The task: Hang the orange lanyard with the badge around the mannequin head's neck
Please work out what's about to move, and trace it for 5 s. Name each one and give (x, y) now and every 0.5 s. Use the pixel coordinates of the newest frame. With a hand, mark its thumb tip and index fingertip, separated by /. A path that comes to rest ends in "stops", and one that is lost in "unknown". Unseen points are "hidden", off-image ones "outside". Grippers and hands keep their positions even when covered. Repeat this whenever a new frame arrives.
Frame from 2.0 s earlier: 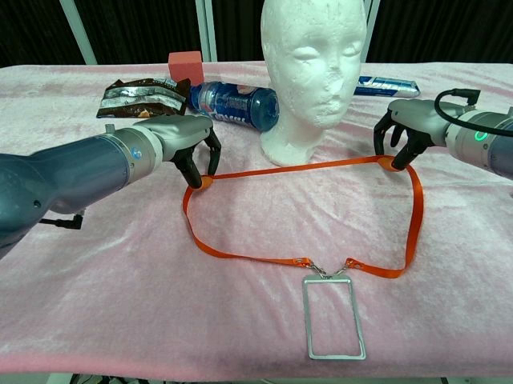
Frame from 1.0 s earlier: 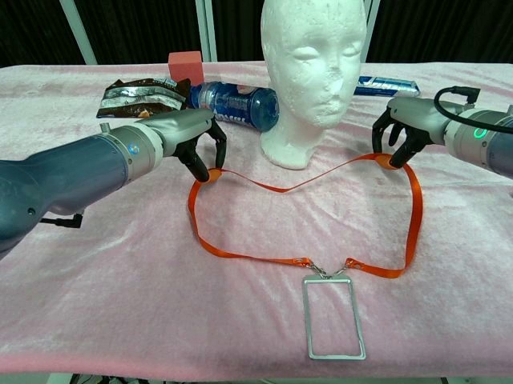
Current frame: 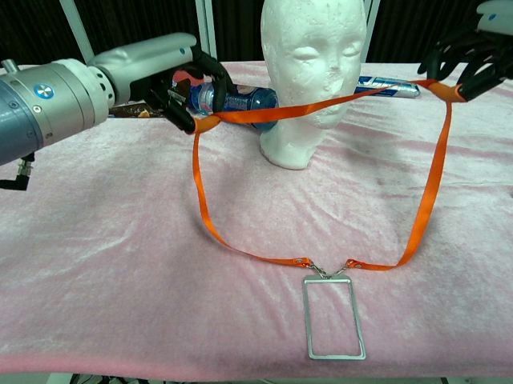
orange lanyard with badge holder: (321, 206) (331, 154) (329, 116) (316, 102) (306, 97) (297, 102) (289, 116) (288, 134) (297, 138) stops
left robot hand: (219, 118)/(217, 113) (228, 39)/(224, 35) (230, 0)/(226, 0) outside outside (202, 1)/(200, 0) (217, 28)/(202, 14) (230, 40)/(203, 15) (194, 8)/(174, 0) (95, 13)/(74, 0) outside
right robot hand: (429, 85)/(431, 79) (447, 25)/(450, 15) outside outside outside outside outside outside outside outside (511, 158)/(500, 141)

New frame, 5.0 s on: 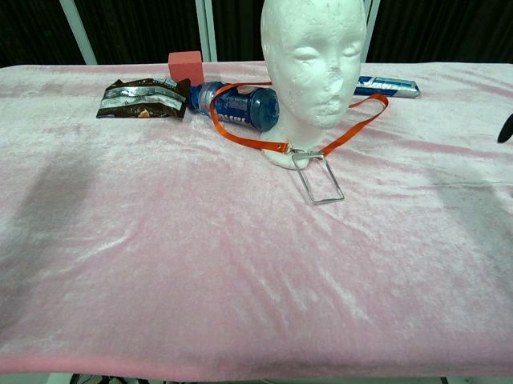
orange lanyard with badge holder: (297, 138) (297, 138) (297, 138) (297, 138) (299, 139) (299, 140) (300, 140) (300, 140) (301, 144) (305, 151) (306, 156)
right robot hand: (511, 158)/(500, 141) (434, 174)/(395, 168) (370, 176)/(336, 173) (341, 181)/(310, 179) (333, 187)/(306, 191) (334, 187)/(307, 192) (345, 180)/(316, 187) (356, 177)/(329, 184) (350, 188)/(328, 204) (362, 192)/(350, 221) (387, 198)/(369, 216)

